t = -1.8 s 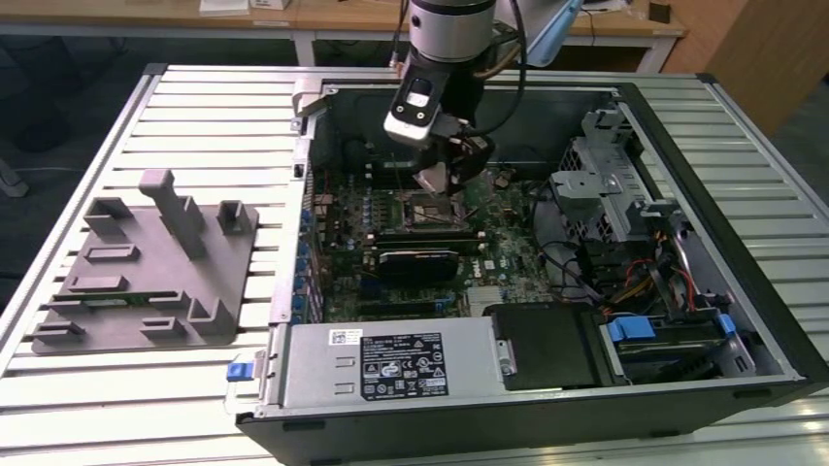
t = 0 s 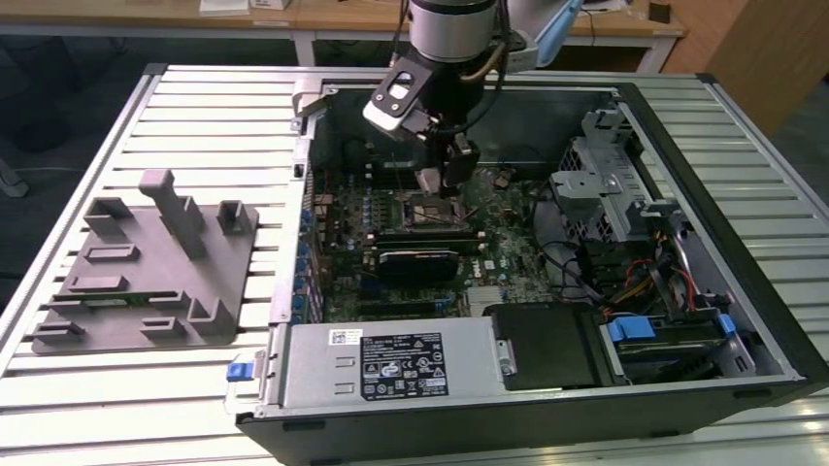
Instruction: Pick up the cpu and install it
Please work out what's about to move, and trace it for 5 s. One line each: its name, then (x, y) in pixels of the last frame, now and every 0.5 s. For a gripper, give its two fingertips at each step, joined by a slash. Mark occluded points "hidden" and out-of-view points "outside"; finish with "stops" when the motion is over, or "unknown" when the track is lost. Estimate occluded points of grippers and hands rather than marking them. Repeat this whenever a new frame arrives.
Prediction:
gripper: (447, 198)/(435, 174) (445, 199)/(437, 175) (443, 200)/(438, 175) (443, 200)/(438, 176) (443, 201)/(438, 177) (442, 203)/(437, 179) (442, 205)/(437, 181) (442, 208)/(437, 184) stops

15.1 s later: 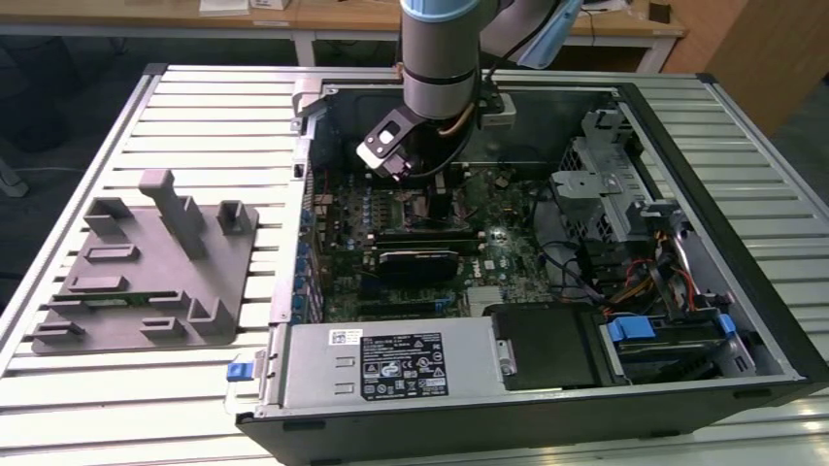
gripper: (434, 227)/(430, 201) (434, 226)/(430, 200) (435, 222)/(431, 196) (435, 221)/(431, 194) (435, 220)/(431, 195) (434, 217)/(431, 199) (433, 212)/(432, 205) stops

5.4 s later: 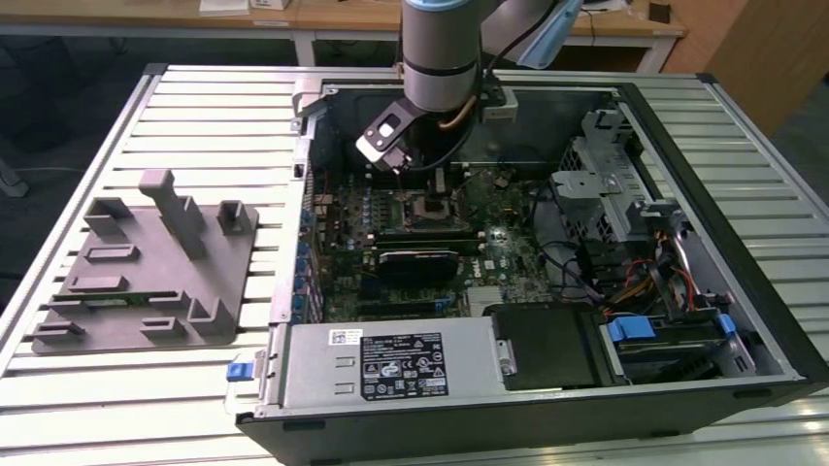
gripper: (433, 211)/(433, 211) (433, 212)/(432, 211) (432, 212)/(432, 212) (432, 212)/(432, 212) (433, 212)/(433, 211) (433, 208)/(433, 208) (434, 203)/(433, 202) (434, 197)/(434, 197) (435, 191)/(435, 191) (436, 186)/(435, 186) (436, 182)/(436, 182)

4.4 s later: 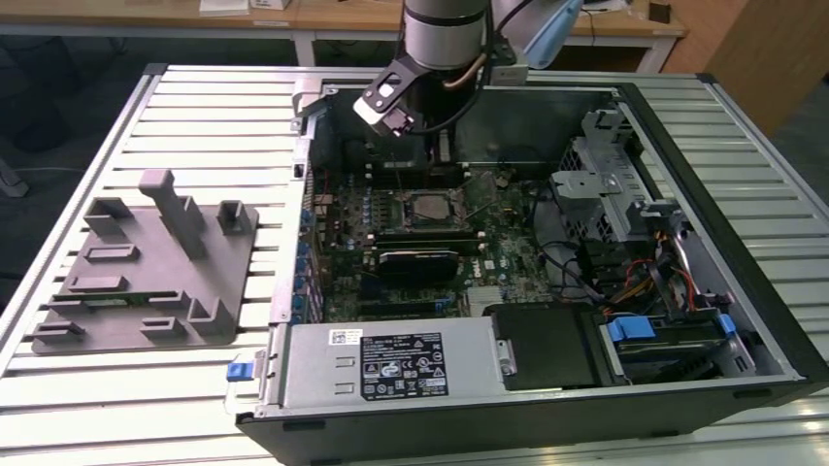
gripper: (435, 187)/(435, 187) (436, 183)/(436, 183) (436, 181)/(436, 181) (436, 181)/(436, 180) (436, 179)/(436, 179) (437, 179)/(437, 179) (442, 179)/(442, 179) (451, 179)/(451, 178) (463, 178)/(463, 178) (474, 178)/(474, 178) (485, 178)/(485, 178)

